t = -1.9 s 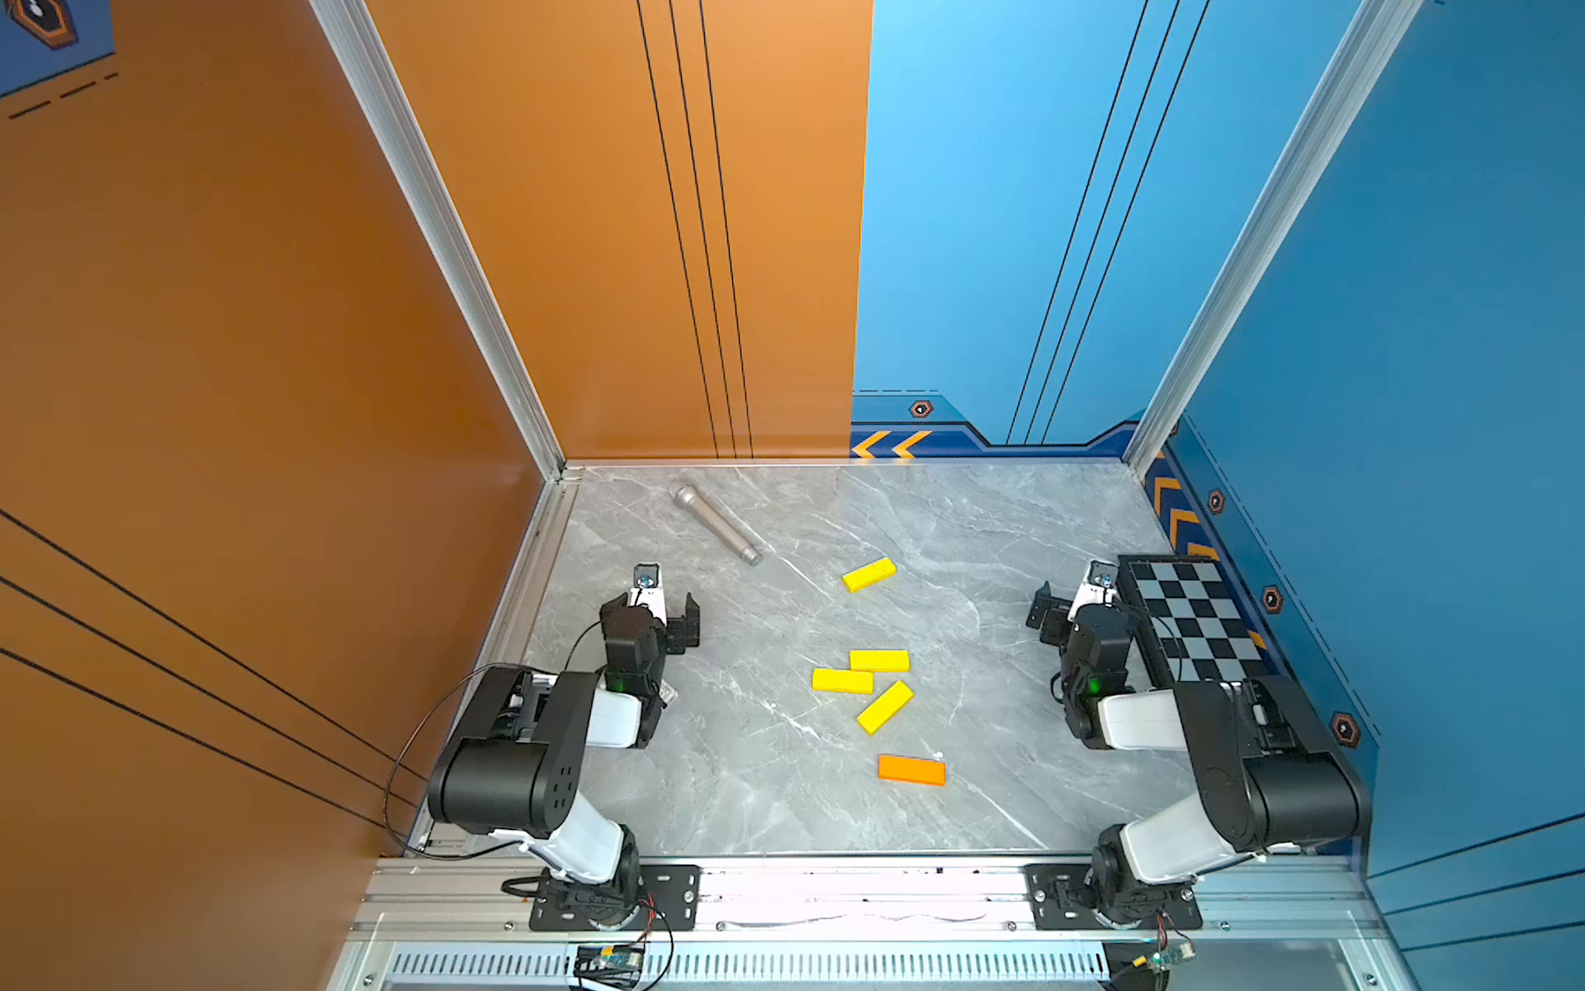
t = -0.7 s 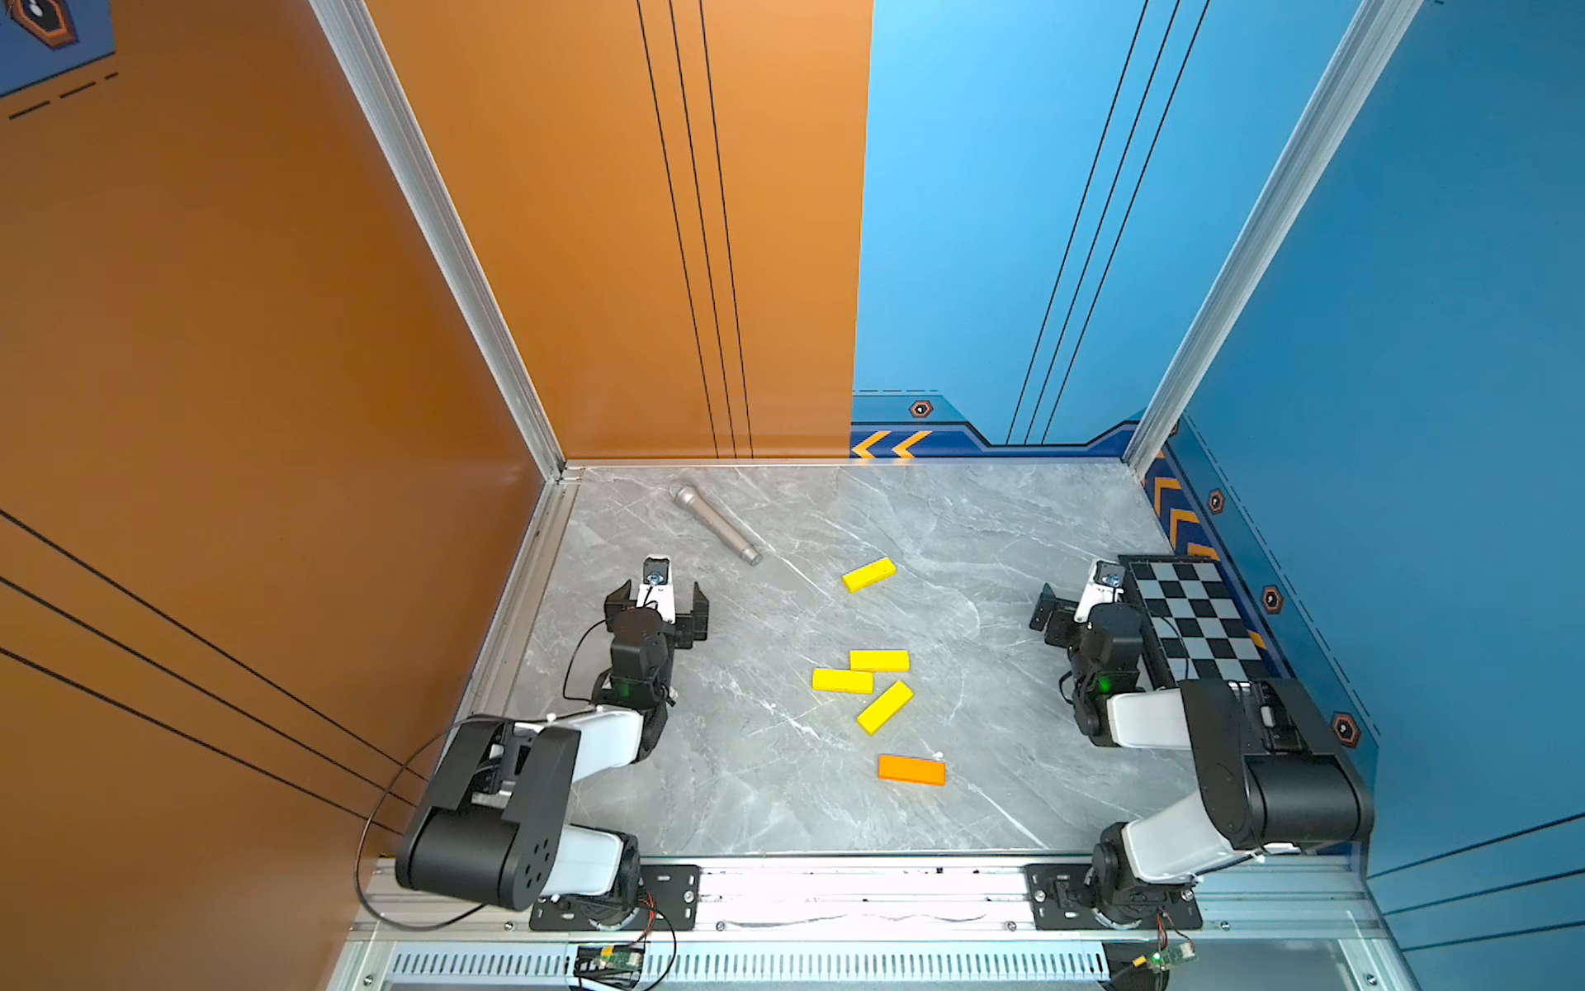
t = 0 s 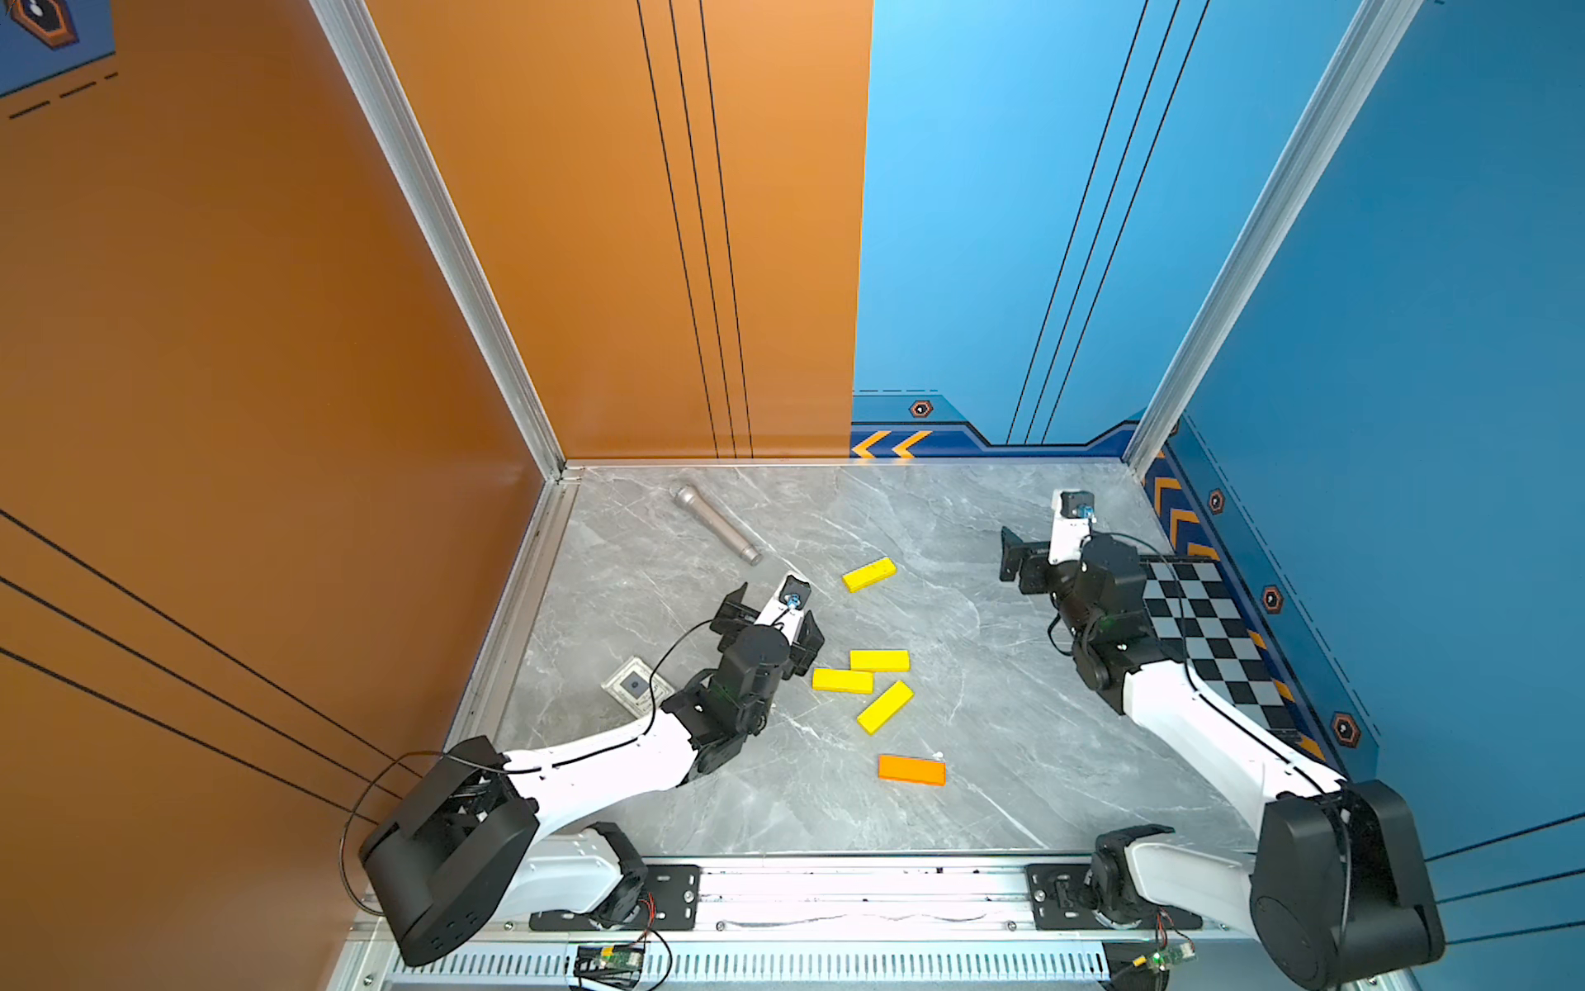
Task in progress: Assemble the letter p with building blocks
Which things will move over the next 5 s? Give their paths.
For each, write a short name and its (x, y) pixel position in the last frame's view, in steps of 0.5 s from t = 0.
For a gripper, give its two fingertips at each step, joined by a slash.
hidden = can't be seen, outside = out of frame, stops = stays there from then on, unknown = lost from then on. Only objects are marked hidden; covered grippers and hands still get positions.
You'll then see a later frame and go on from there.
robot's left gripper: (746, 585)/(805, 613) (760, 598)/(817, 629) (775, 612)/(832, 648) (771, 623)/(828, 661) stops
robot's right gripper: (1004, 531)/(1067, 528) (974, 538)/(1028, 540) (922, 526)/(972, 514) (879, 535)/(913, 516) (865, 561)/(896, 541) (848, 572)/(882, 550) (855, 572)/(890, 553) (862, 590)/(895, 573) (865, 599)/(899, 580) (866, 571)/(889, 550) (860, 579)/(879, 555)

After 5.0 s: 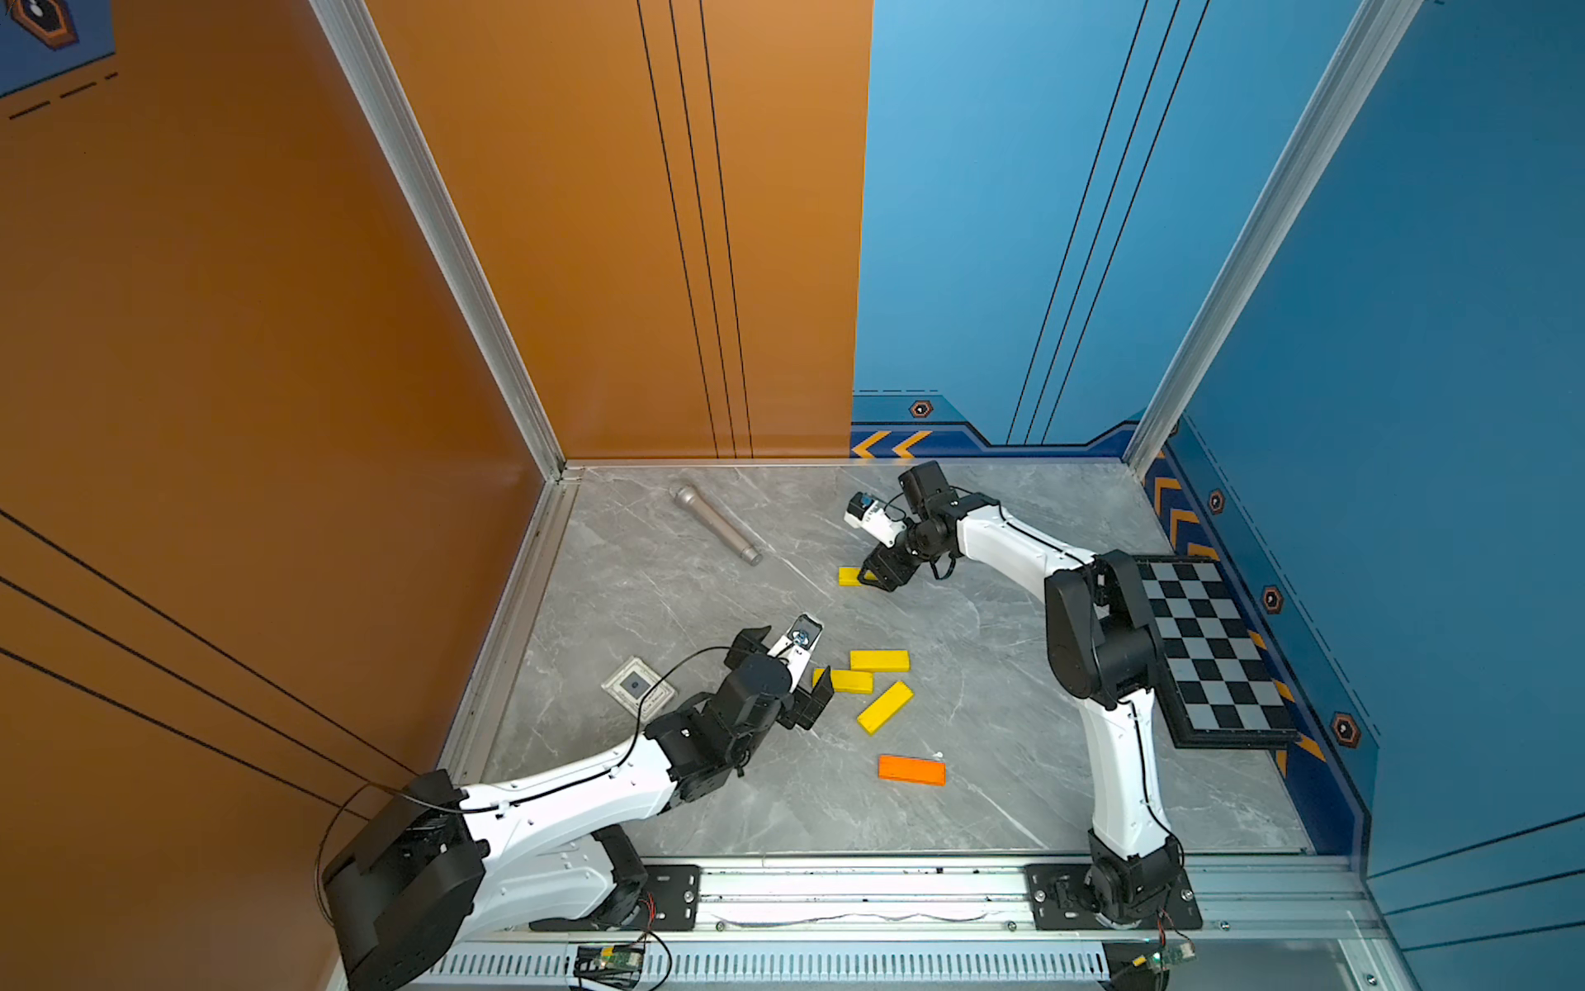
robot's right gripper: (860, 579)/(879, 555) (857, 579)/(875, 556) (863, 587)/(879, 562) (863, 591)/(876, 568) (868, 598)/(879, 576) (877, 598)/(887, 576) (888, 582)/(901, 560) (890, 601)/(909, 580) (883, 643)/(898, 623) (874, 670)/(887, 649) (877, 673)/(890, 650)

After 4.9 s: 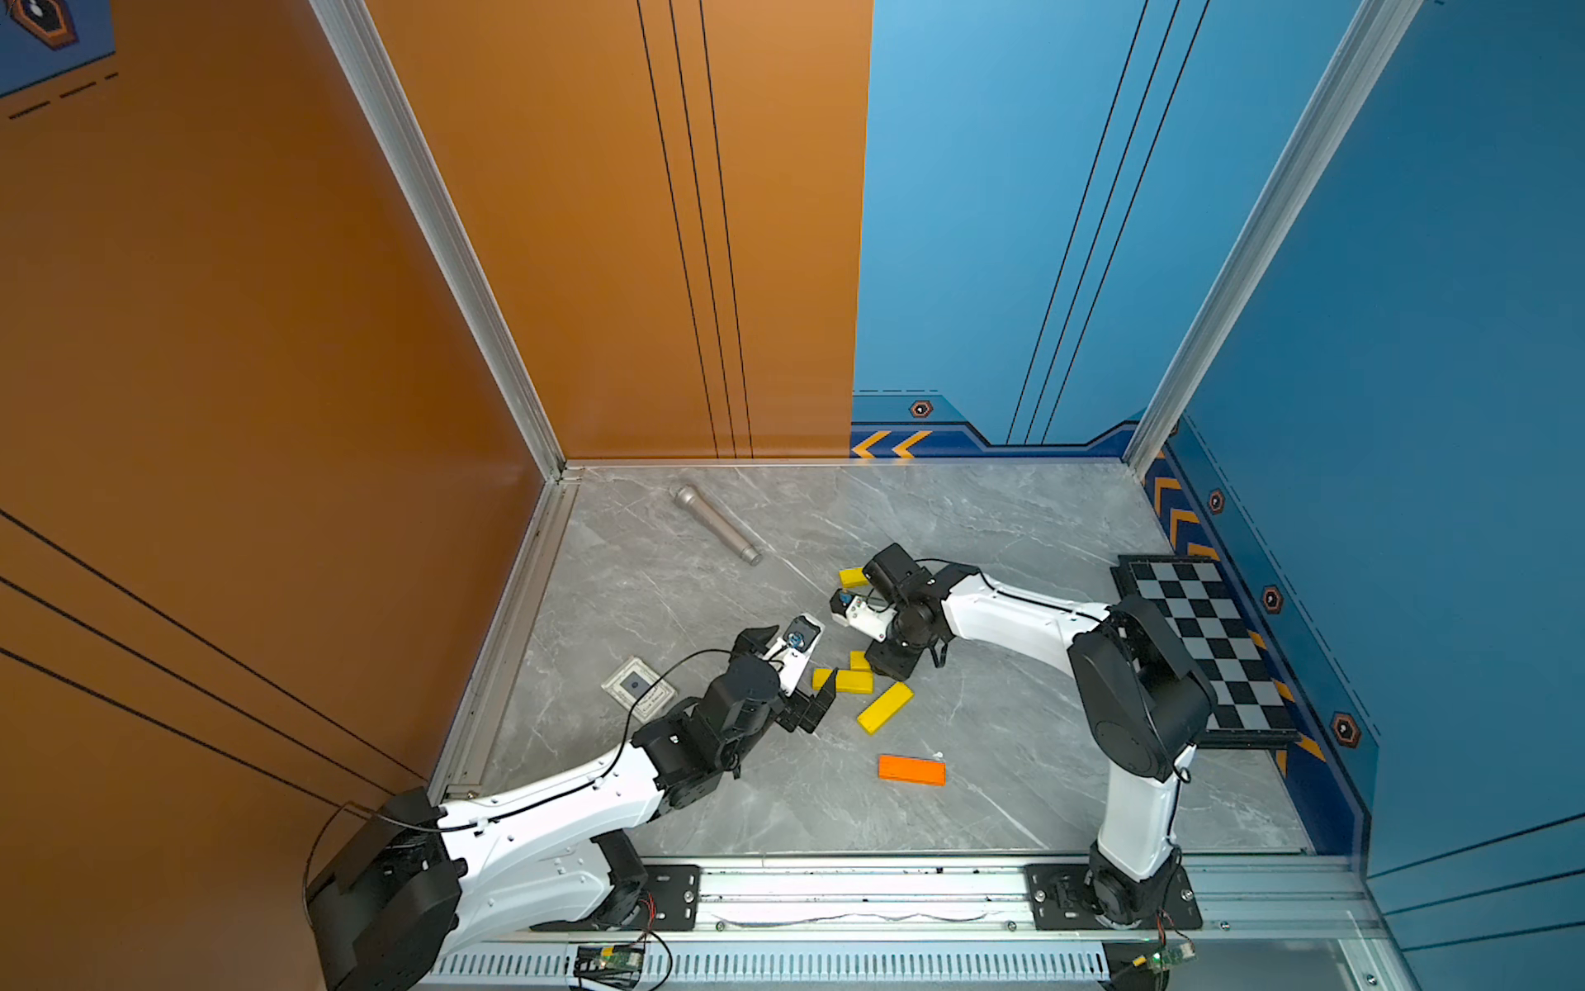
yellow block: (879, 661) (874, 652) (857, 634) (847, 620) (843, 611) stops
robot's left gripper: (778, 629)/(833, 670) (778, 629)/(833, 670) (776, 628)/(832, 668) (768, 626)/(825, 665) (768, 626)/(825, 665) (768, 626)/(825, 665) (764, 626)/(823, 661) (776, 618)/(833, 631) (788, 608)/(834, 612) (802, 610)/(843, 614) (811, 612)/(834, 613)
robot's right gripper: (876, 671)/(888, 649) (876, 662)/(885, 647) (860, 643)/(870, 631) (838, 620)/(850, 610) (835, 612)/(849, 604) (831, 608)/(849, 600) (834, 617)/(860, 607) (877, 611)/(907, 603) (889, 629)/(918, 622) (872, 649)/(920, 632) (877, 647)/(926, 629)

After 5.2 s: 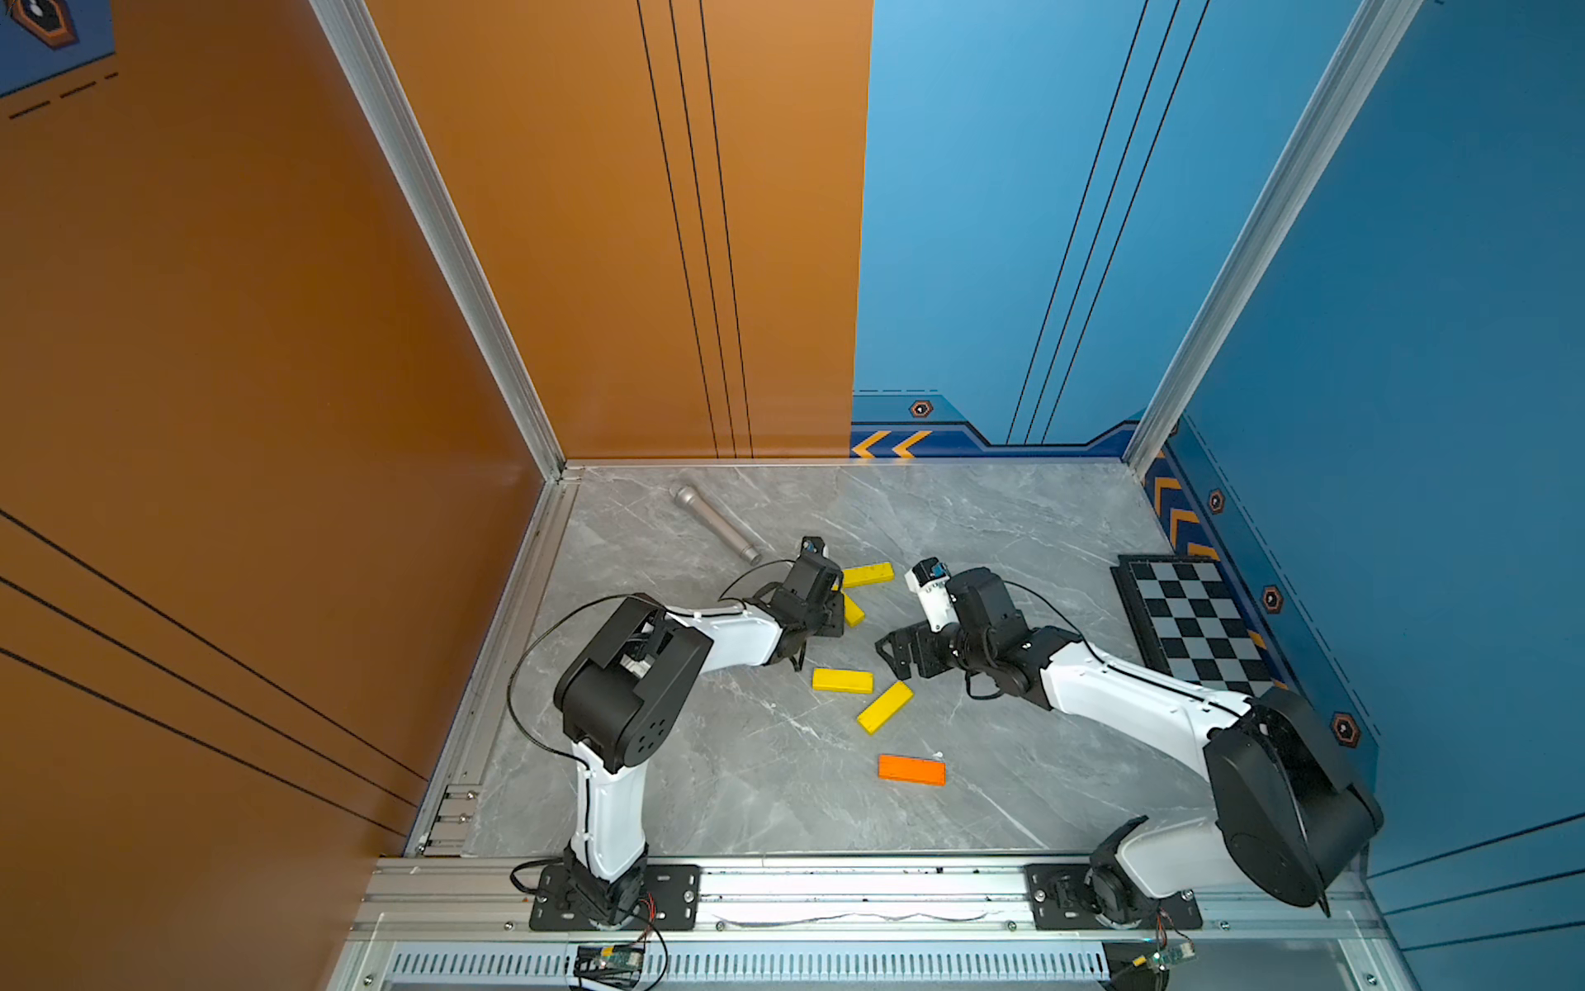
robot's left gripper: (816, 603)/(838, 605) (812, 604)/(827, 606) (811, 596)/(827, 597) (812, 590)/(828, 591) (803, 588)/(821, 590) (800, 586)/(832, 594) (765, 626)/(815, 648) (750, 632)/(811, 660) stops
robot's right gripper: (877, 647)/(926, 629) (879, 646)/(928, 628) (880, 645)/(930, 627) (881, 645)/(930, 627) (881, 646)/(930, 629) (893, 644)/(930, 635) (878, 677)/(914, 671) (872, 694)/(905, 692) (877, 691)/(911, 691) (881, 709)/(918, 709) (873, 699)/(903, 700)

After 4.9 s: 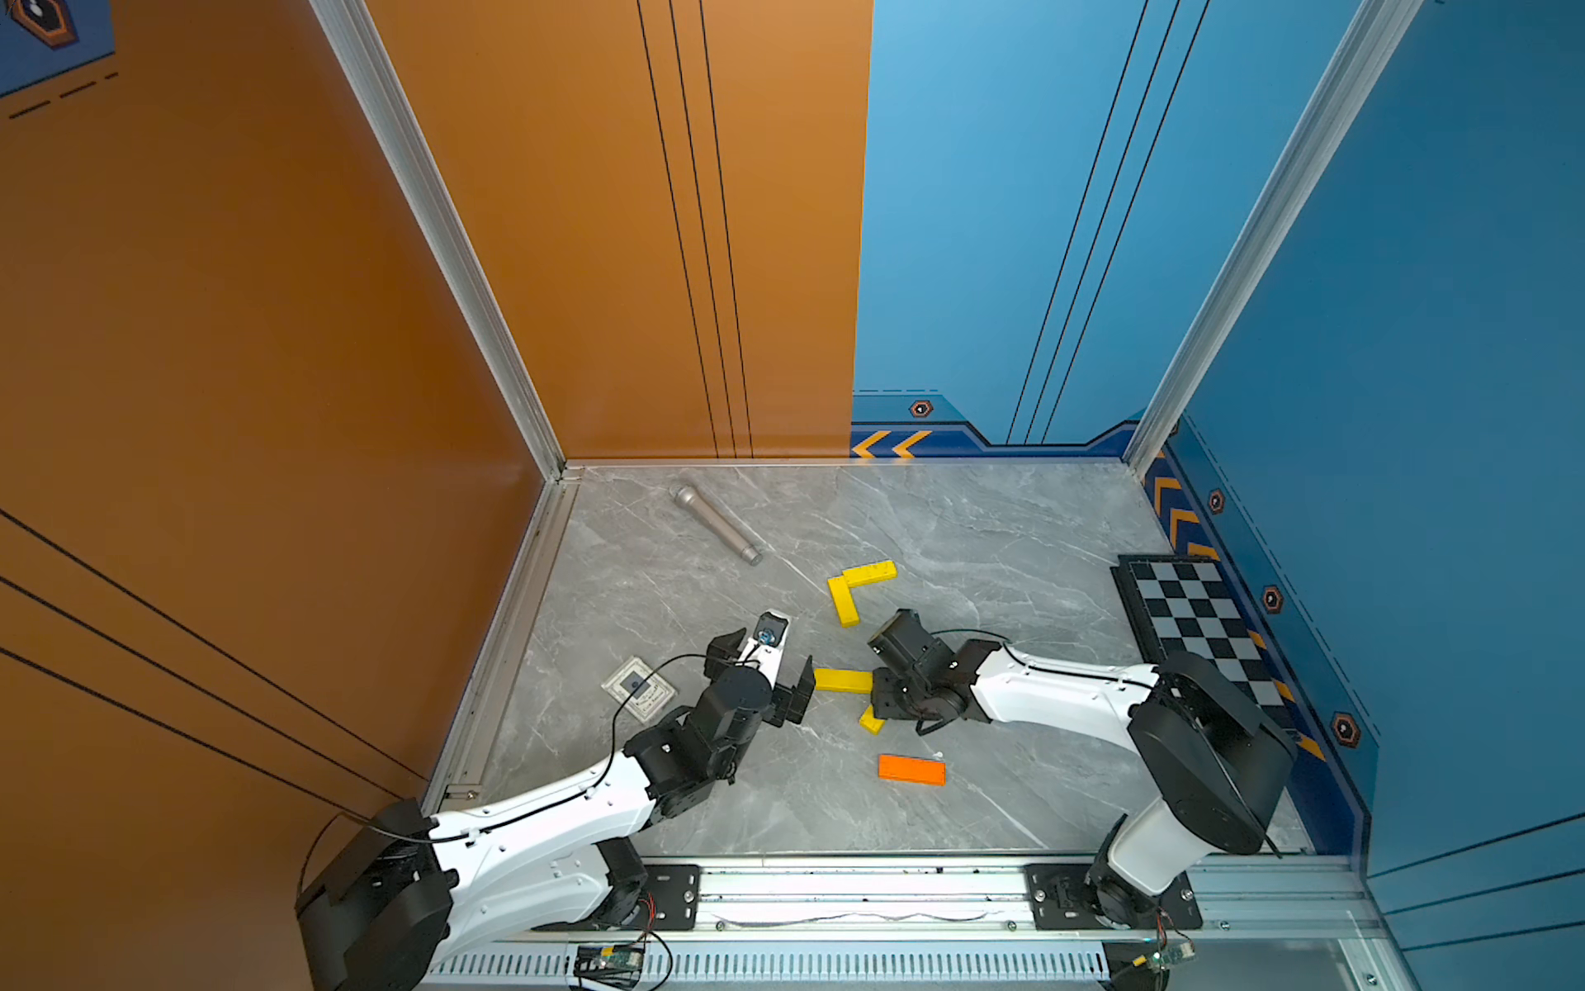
yellow block: (884, 709) (900, 707) (910, 706) (911, 676) (907, 639) (907, 623) (911, 627) (911, 627) (909, 618) stops
robot's right gripper: (873, 699)/(903, 700) (886, 685)/(914, 685) (895, 685)/(918, 683) (898, 664)/(915, 661) (897, 617)/(913, 615) (893, 605)/(918, 601) (902, 627)/(927, 622) (903, 627)/(921, 623) (897, 616)/(915, 613) stops

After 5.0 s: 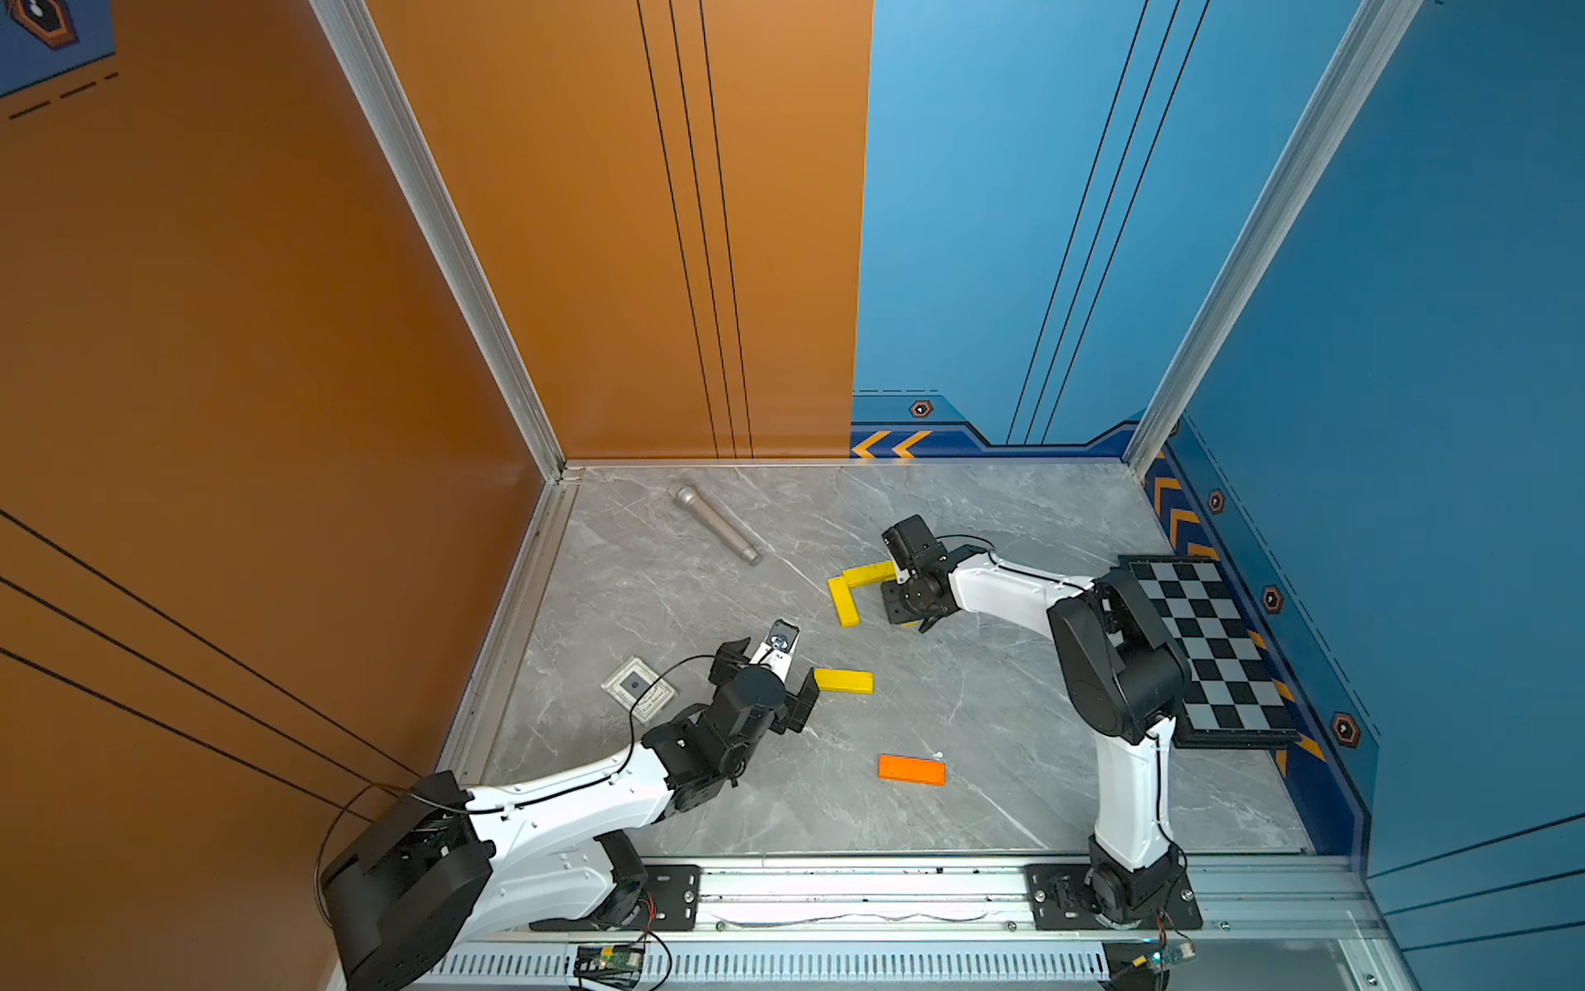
robot's left gripper: (750, 641)/(809, 671) (750, 642)/(809, 671) (750, 642)/(810, 671) (776, 644)/(828, 685) (822, 652)/(861, 707) (844, 649)/(876, 707) (850, 660)/(875, 713) (853, 664)/(869, 701) (843, 661)/(860, 695) stops
robot's right gripper: (894, 607)/(912, 603) (892, 606)/(917, 601) (887, 617)/(926, 607) (885, 615)/(940, 600) (903, 618)/(958, 602) (895, 626)/(945, 610) (901, 633)/(952, 616) (918, 623)/(971, 609) stops

